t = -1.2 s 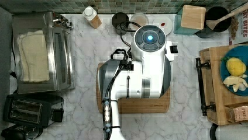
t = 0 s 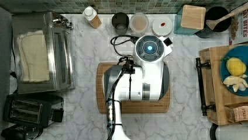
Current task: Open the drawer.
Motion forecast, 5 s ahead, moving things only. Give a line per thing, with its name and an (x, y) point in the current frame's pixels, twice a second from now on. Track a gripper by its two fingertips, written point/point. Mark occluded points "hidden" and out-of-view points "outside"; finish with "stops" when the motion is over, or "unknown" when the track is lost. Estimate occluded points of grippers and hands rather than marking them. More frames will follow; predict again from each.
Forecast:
wooden drawer with black handle: (231, 85) (231, 85) (231, 85) (231, 85) (231, 85) (231, 85) (231, 85) (231, 85) (227, 85) (217, 86) (208, 87)
gripper: (154, 66)/(135, 62) (165, 71)/(147, 72) (187, 76)/(169, 76) (204, 78)/(186, 79) (206, 83)/(189, 84) (206, 81)/(189, 82) (205, 79)/(188, 81) (203, 82)/(187, 83) (202, 84)/(186, 84) (185, 85)/(169, 82) (164, 86)/(148, 86)

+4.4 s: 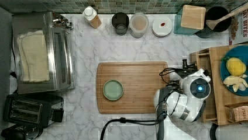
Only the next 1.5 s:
wooden drawer with black handle: (219, 86) (210, 87) (201, 88) (193, 89)
gripper: (190, 85)/(174, 83) (167, 86)/(151, 85) (162, 87)/(146, 86) (161, 87)/(146, 86)

